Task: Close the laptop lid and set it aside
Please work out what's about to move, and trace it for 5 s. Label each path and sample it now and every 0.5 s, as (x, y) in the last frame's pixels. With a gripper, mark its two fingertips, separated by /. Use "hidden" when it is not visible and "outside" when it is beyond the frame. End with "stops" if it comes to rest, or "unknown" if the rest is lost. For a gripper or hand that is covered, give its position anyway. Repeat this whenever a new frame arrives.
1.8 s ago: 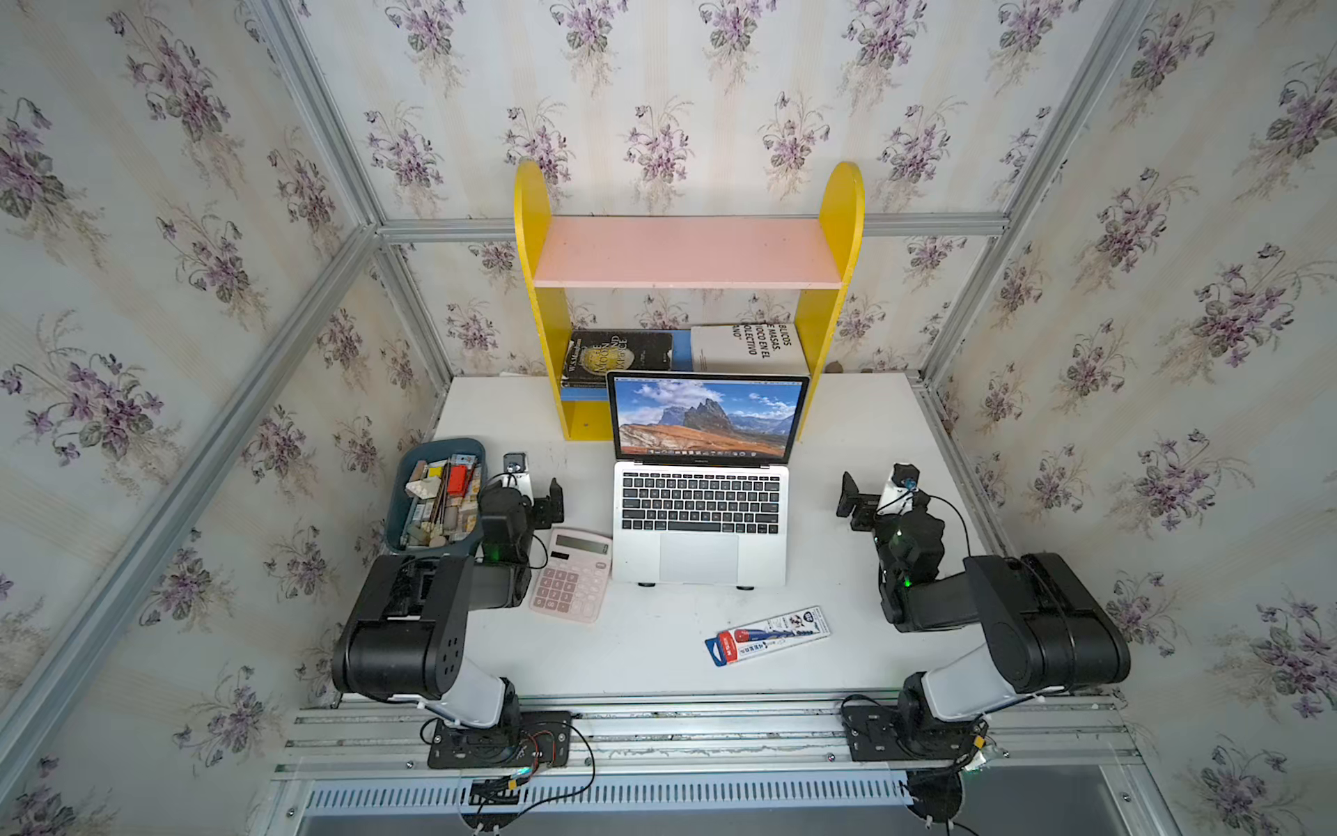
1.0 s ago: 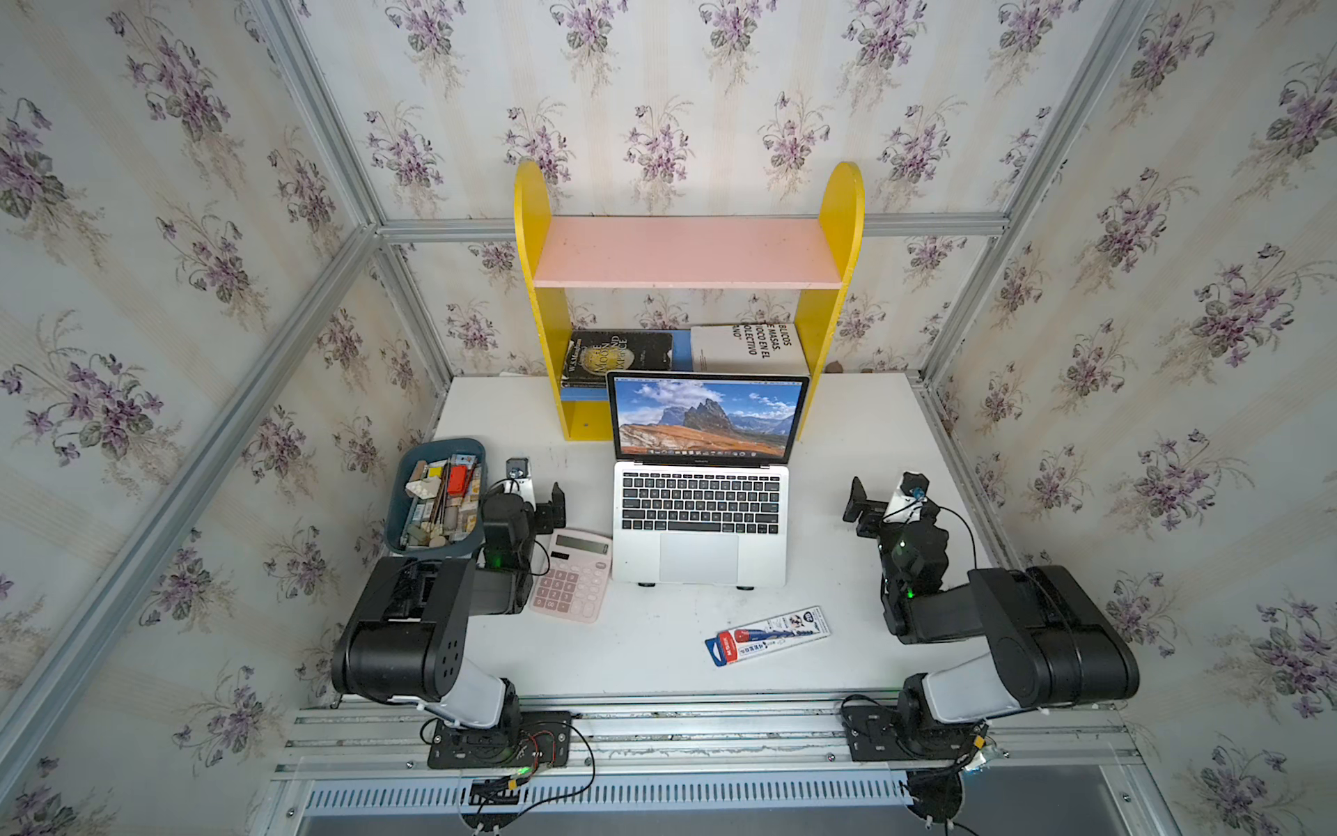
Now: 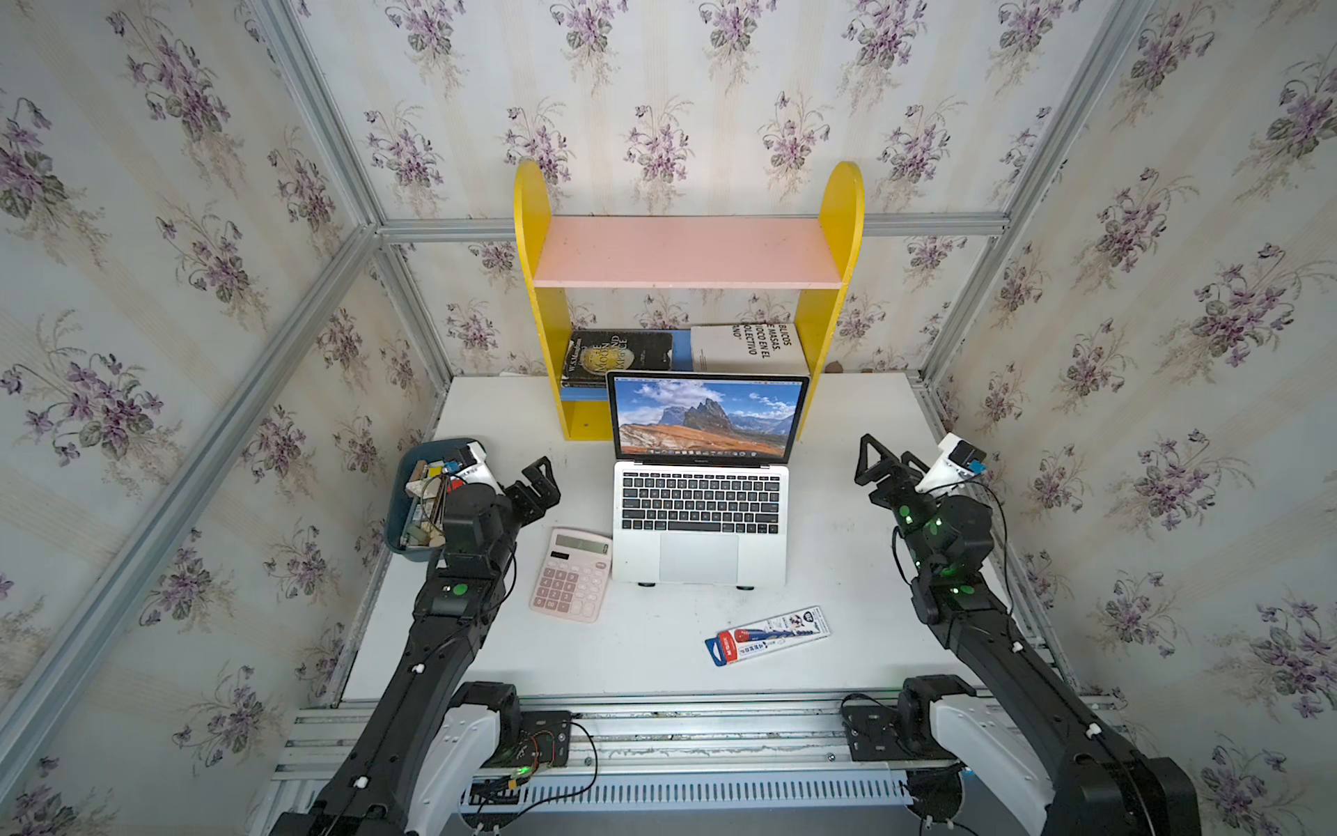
robot's left gripper: (501, 484)/(546, 461) (521, 498)/(561, 477) (532, 501)/(569, 483) stops
robot's right gripper: (866, 437)/(904, 453) (836, 384)/(862, 388) (783, 348)/(812, 347) (747, 334)/(780, 329) (703, 343)/(744, 327) (689, 369)/(728, 341) (670, 399)/(703, 361) (662, 413)/(693, 370) (659, 423)/(689, 376) (656, 429)/(686, 381) (652, 436)/(682, 386)

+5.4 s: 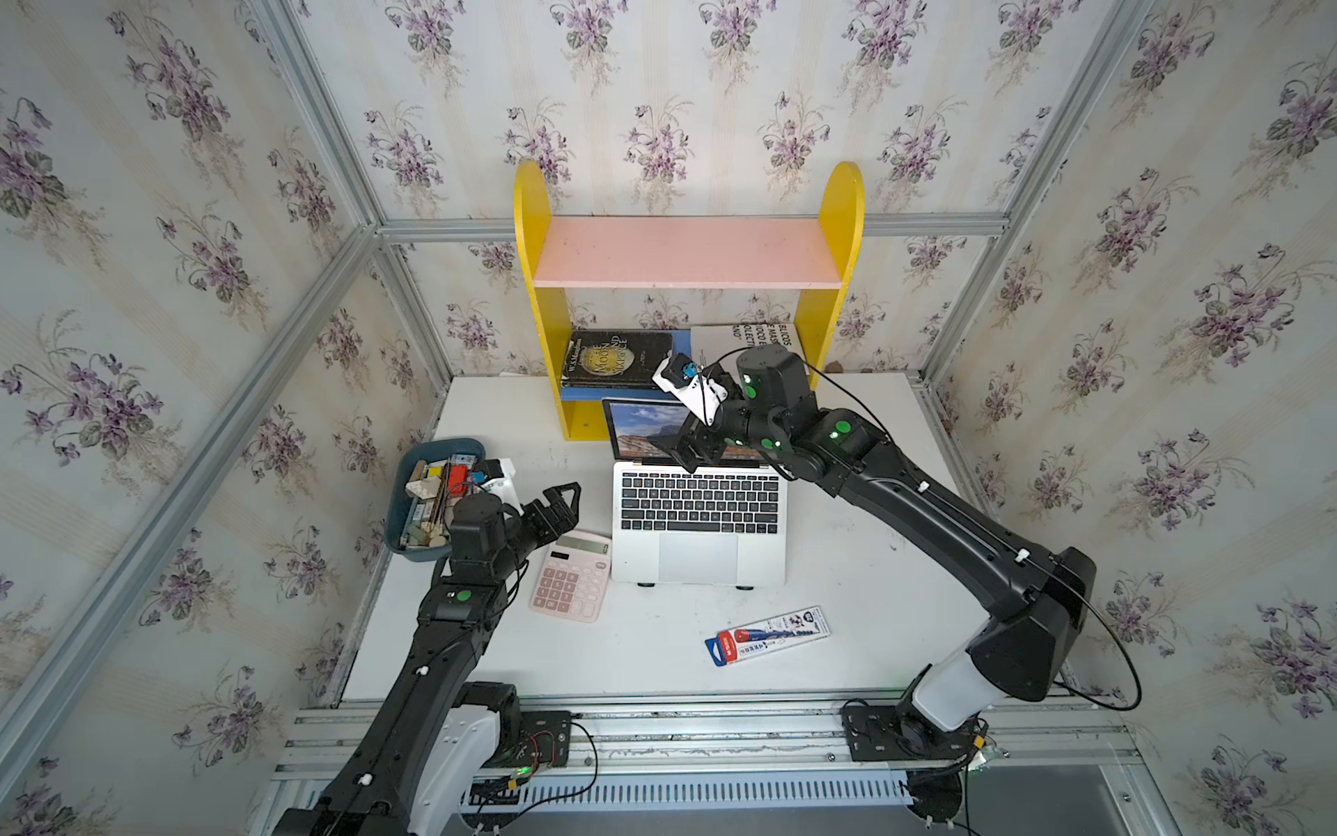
grey laptop stand: (698, 518) (698, 518) (687, 498) stops
robot's left gripper: (541, 505)/(578, 487) (541, 504)/(577, 486) (540, 503)/(577, 486) (540, 503)/(577, 485) (540, 503)/(577, 485) (541, 503)/(577, 486) (542, 504)/(578, 487) (542, 505)/(578, 487) (543, 506)/(579, 488) (549, 505)/(583, 488) (571, 504)/(600, 489)
robot's right gripper: (650, 446)/(679, 395) (642, 462)/(671, 409) (652, 524)/(678, 477) (651, 535)/(678, 489) (651, 545)/(678, 501) (652, 555)/(679, 511) (652, 559)/(679, 517) (659, 567)/(686, 527) (666, 564)/(696, 527) (668, 555)/(699, 522) (687, 531)/(722, 503)

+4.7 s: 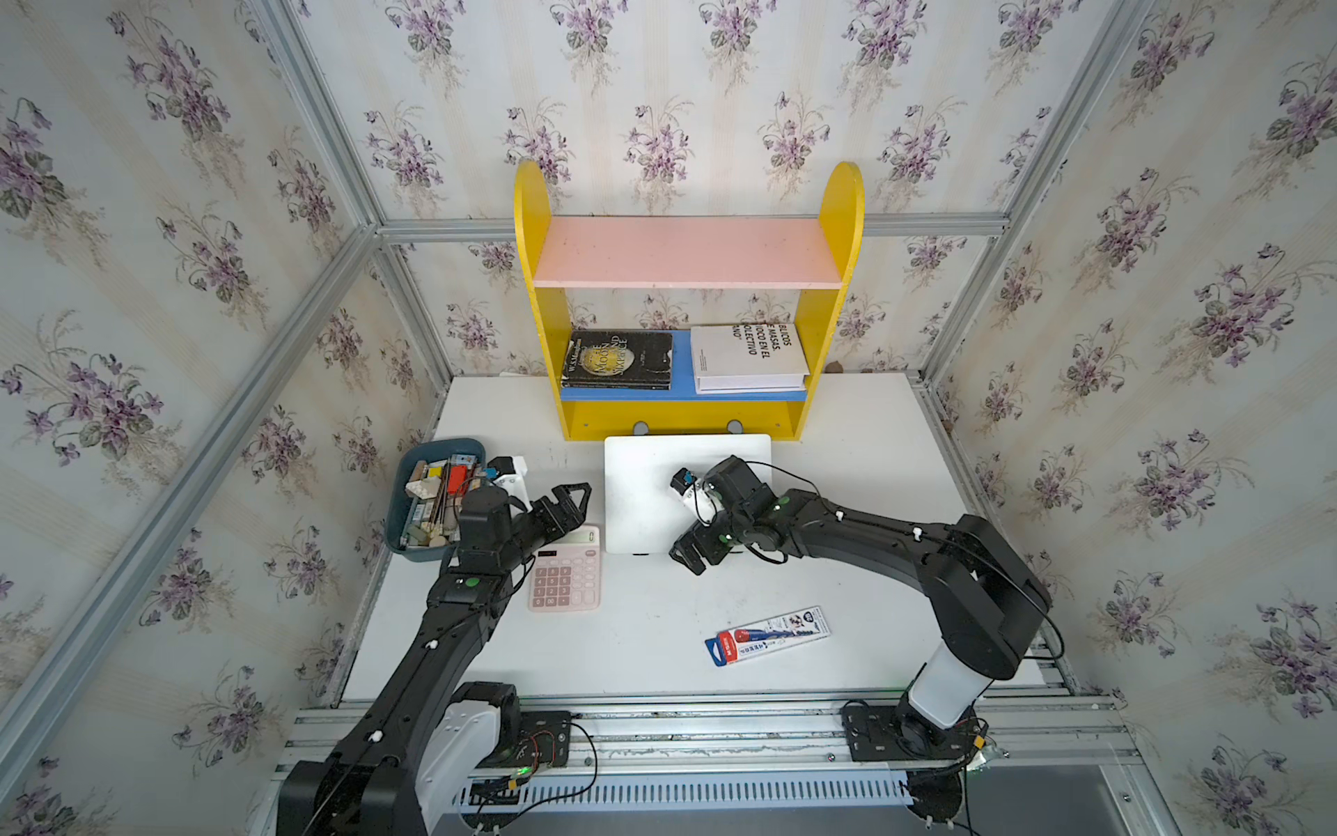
robot's left gripper: (556, 505)/(589, 488) (583, 503)/(611, 489) (594, 504)/(624, 493) (605, 514)/(636, 504) (609, 518)/(641, 509) (614, 524)/(641, 516) (619, 524)/(642, 517) (621, 523)/(641, 516) stops
robot's right gripper: (672, 554)/(704, 521) (710, 508)/(746, 489) (753, 504)/(781, 506) (755, 505)/(776, 512) (753, 512)/(775, 522) (751, 516)/(770, 526) (750, 516)/(766, 527) (752, 514)/(765, 525) (752, 512)/(761, 522) stops

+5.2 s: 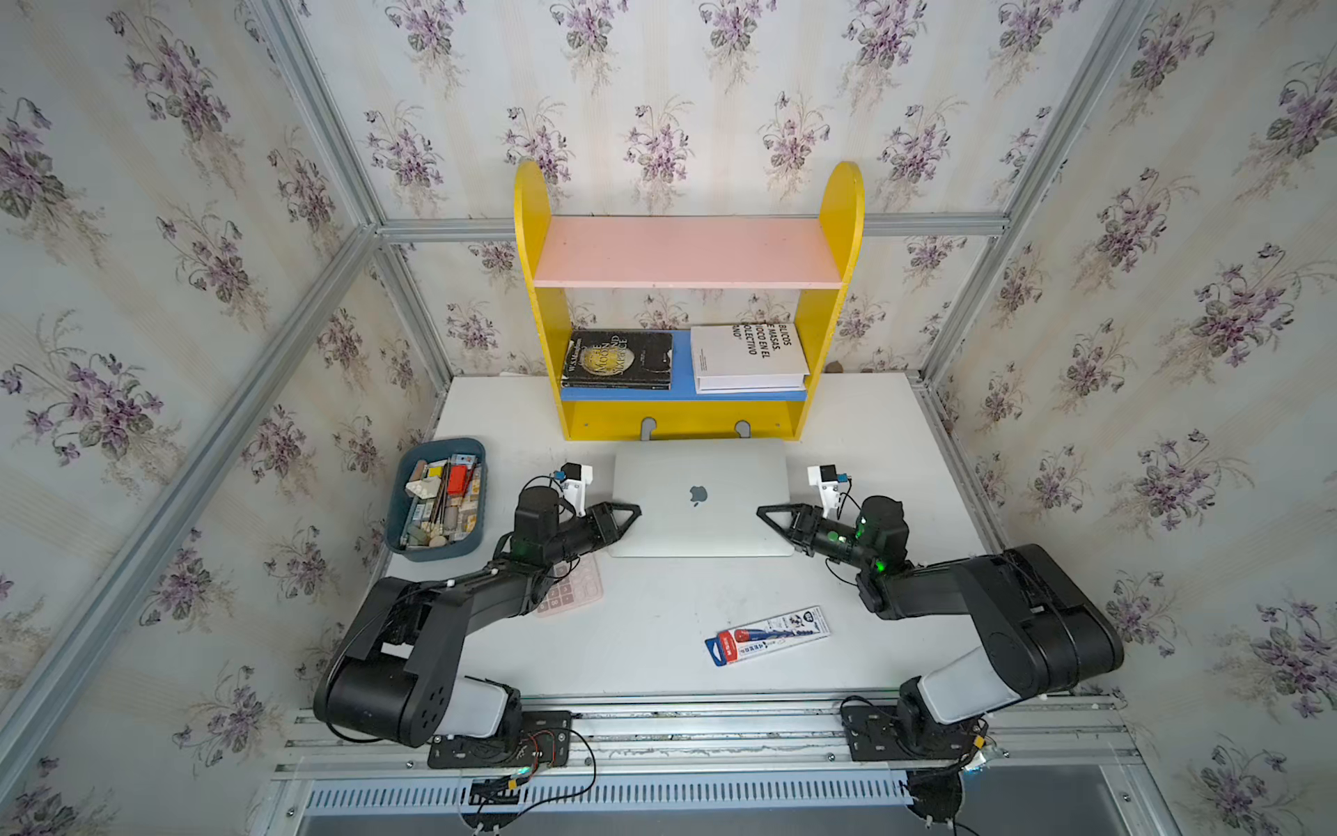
silver laptop: (700, 497) (700, 487) (700, 472) (701, 446) (698, 418) (695, 391) (692, 360) (690, 330) (691, 311) (690, 300) (686, 294)
robot's left gripper: (630, 516)/(640, 512) (625, 510)/(637, 506) (621, 500)/(635, 495) (623, 493)/(634, 489) (629, 467)/(631, 465) (623, 437)/(624, 434) (620, 404)/(621, 401) (617, 376)/(617, 372) (618, 351)/(618, 347) (616, 334)/(616, 329) (609, 322)/(608, 317)
robot's right gripper: (758, 512)/(759, 515) (763, 502)/(763, 504) (769, 486)/(769, 488) (773, 464)/(772, 466) (772, 442)/(771, 445) (765, 408)/(765, 412) (762, 378)/(762, 381) (758, 348)/(758, 353) (760, 328)/(761, 334) (765, 314)/(767, 323) (777, 313)/(779, 324)

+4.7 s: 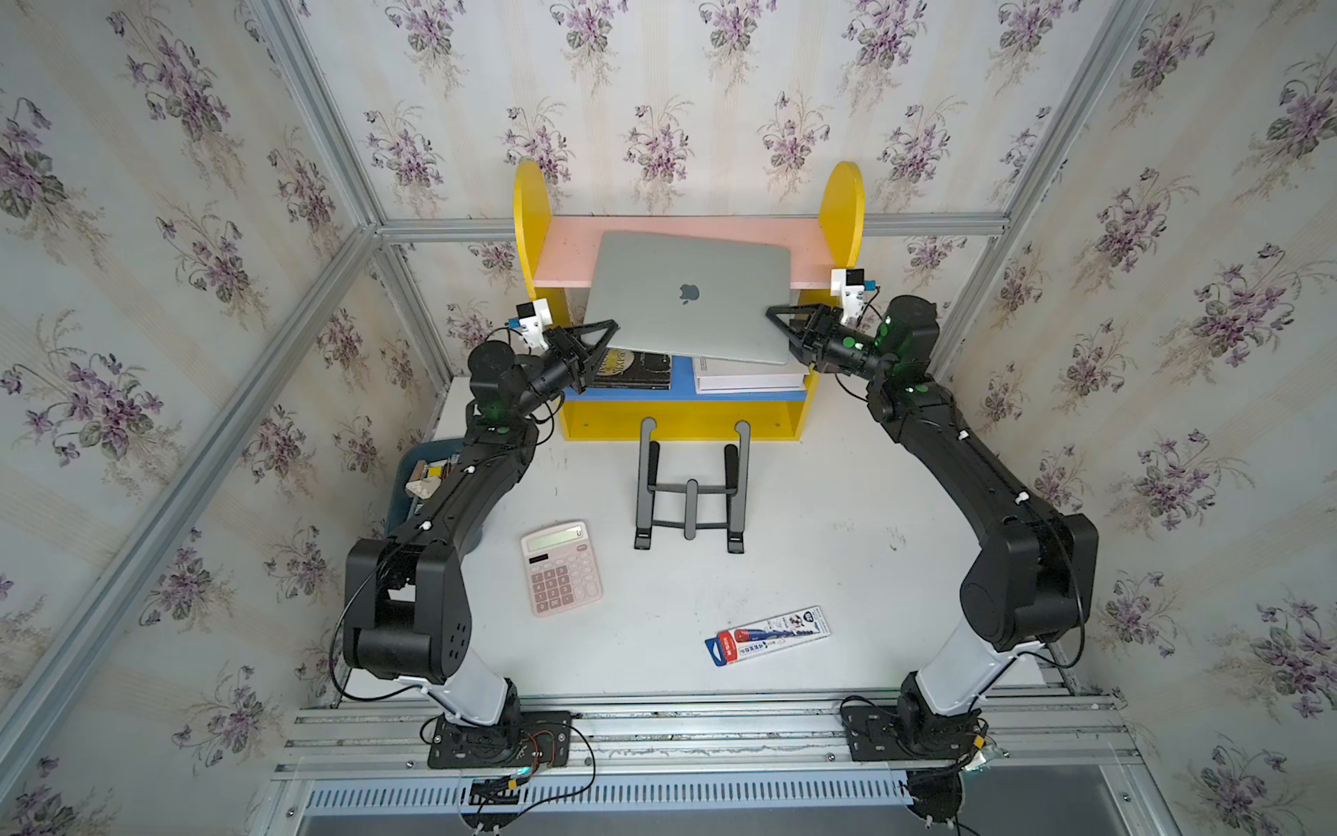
silver laptop: (689, 297) (683, 293) (679, 288) (677, 282) (677, 275) (677, 270) (678, 270) (679, 270) (679, 272) (681, 266) (683, 260)
robot's left gripper: (613, 329)/(613, 323) (605, 318)/(604, 312) (597, 313)/(597, 306) (602, 305)/(601, 299) (603, 302)/(603, 295) (603, 295)/(602, 283) (605, 308)/(606, 279) (609, 301)/(614, 275) (612, 314)/(619, 297) (618, 288)/(622, 279) (608, 302)/(617, 283)
robot's right gripper: (770, 311)/(771, 321) (780, 321)/(782, 332) (784, 349)/(786, 355) (748, 363)/(750, 366) (740, 336)/(743, 339) (743, 321)/(746, 323) (746, 315)/(749, 318) (746, 310)/(750, 314) (745, 309)/(749, 312) (742, 304)/(746, 308) (738, 297)/(742, 302)

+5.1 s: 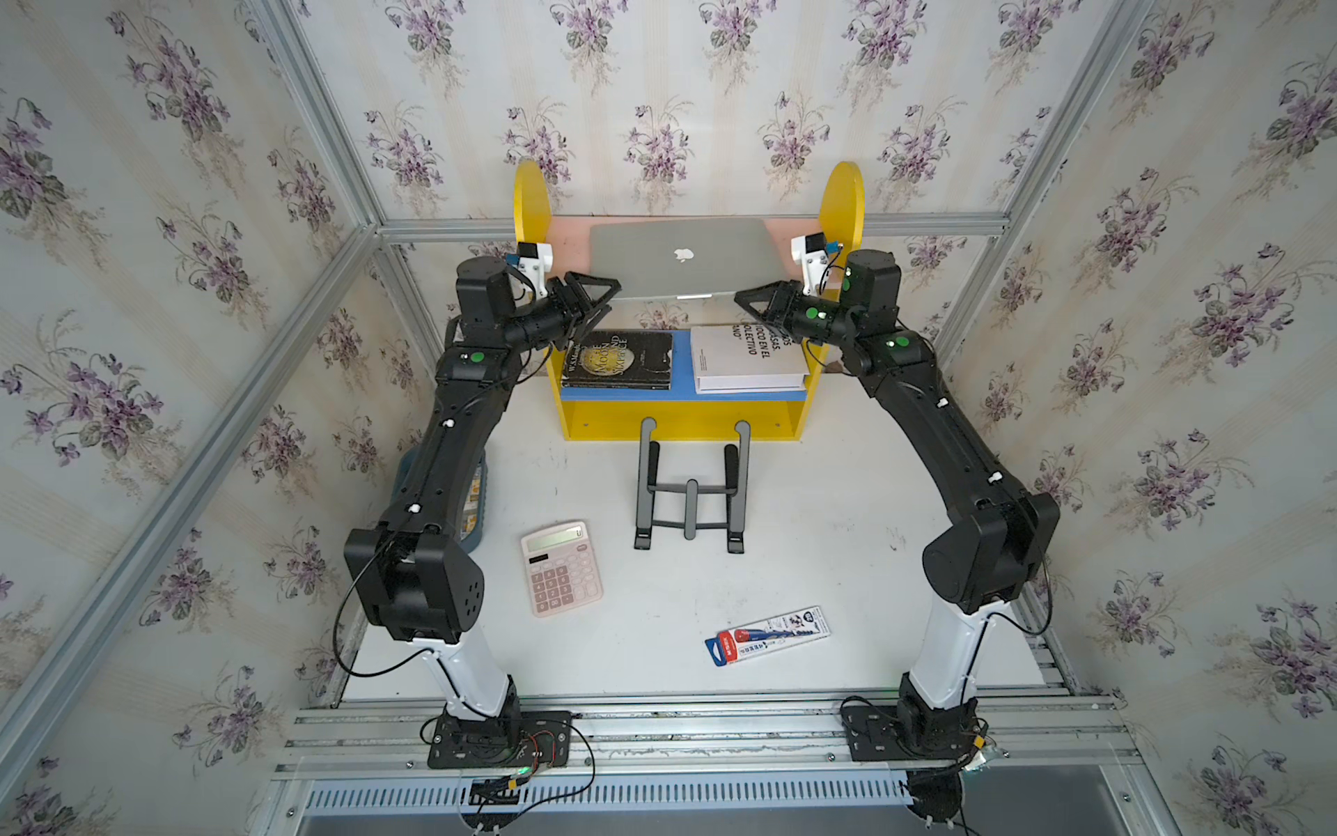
robot's left gripper: (607, 303)/(617, 283) (615, 314)/(618, 309) (628, 301)/(628, 301) (632, 294)/(633, 293) (633, 280)/(633, 279) (634, 273)/(634, 272) (629, 268)/(629, 267) (624, 269)/(627, 265) (609, 278)/(617, 265) (563, 339)/(582, 329) (521, 405)/(560, 398)
robot's right gripper: (737, 296)/(742, 300) (736, 296)/(740, 300) (732, 296)/(735, 299) (730, 292)/(733, 296) (727, 285)/(730, 289) (728, 279)/(732, 283) (728, 275)/(731, 279) (736, 268)/(741, 274) (753, 272)/(764, 279) (789, 324)/(823, 327) (836, 394)/(887, 394)

